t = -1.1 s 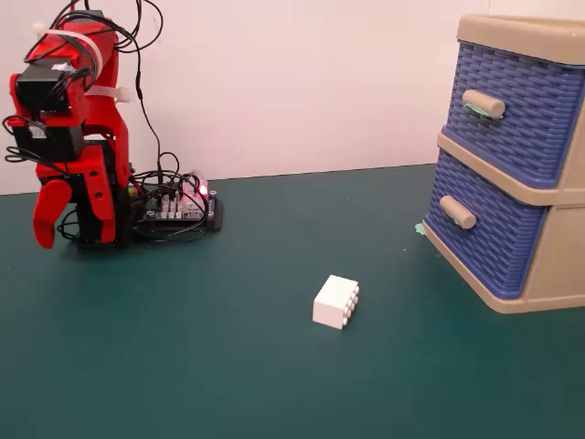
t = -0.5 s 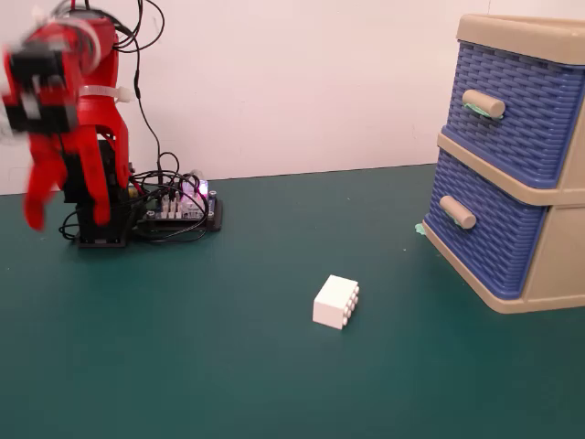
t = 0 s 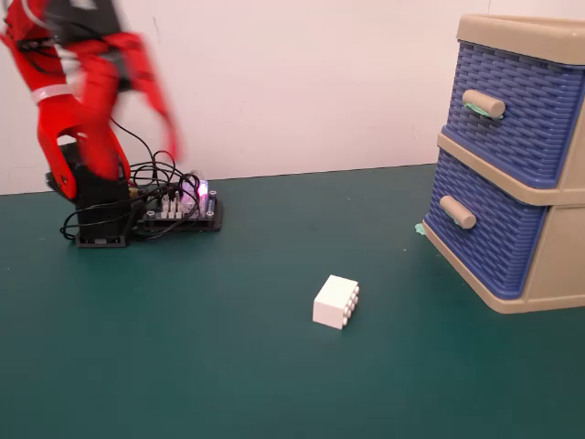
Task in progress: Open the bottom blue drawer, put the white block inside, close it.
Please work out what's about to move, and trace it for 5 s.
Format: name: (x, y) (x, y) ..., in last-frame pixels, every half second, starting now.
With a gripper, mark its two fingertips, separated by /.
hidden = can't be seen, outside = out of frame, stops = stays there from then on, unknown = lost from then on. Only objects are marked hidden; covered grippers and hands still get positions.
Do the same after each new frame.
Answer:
white block: (335, 302) (335, 302) (335, 302) (335, 302) (335, 302) (335, 302) (335, 302) (335, 301) (334, 301) (334, 300) (321, 295)
blue woven drawer: (523, 215) (523, 215) (523, 215) (523, 215) (523, 215) (500, 217) (461, 220) (453, 220) stops
gripper: (173, 194)/(217, 177) (432, 213)/(446, 176) (450, 212)/(450, 175) (473, 222)/(472, 186) (481, 209)/(480, 192) (463, 215)/(464, 204) (400, 226)/(405, 204) (305, 180)/(336, 145) (316, 291)/(359, 287) (340, 326)/(385, 324) (335, 314)/(369, 314)

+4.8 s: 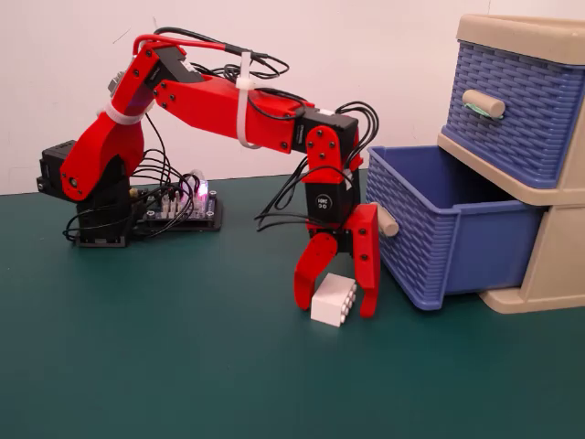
white block: (334, 300) (302, 288) (327, 80) hidden hidden hidden hidden hidden hidden hidden hidden
blue woven drawer: (453, 220) (453, 220) (453, 220) (453, 220) (453, 220) (461, 220) (500, 217) (524, 215) stops
gripper: (343, 318)/(387, 315) (311, 301)/(333, 305) (369, 87)/(388, 71) (447, 138)/(464, 121) (406, 94)/(438, 59) (353, 191)/(388, 173) (424, 225)/(455, 201) (473, 208)/(496, 177) (250, 89)/(299, 60) (55, 251)/(102, 246) (66, 266)/(108, 261)

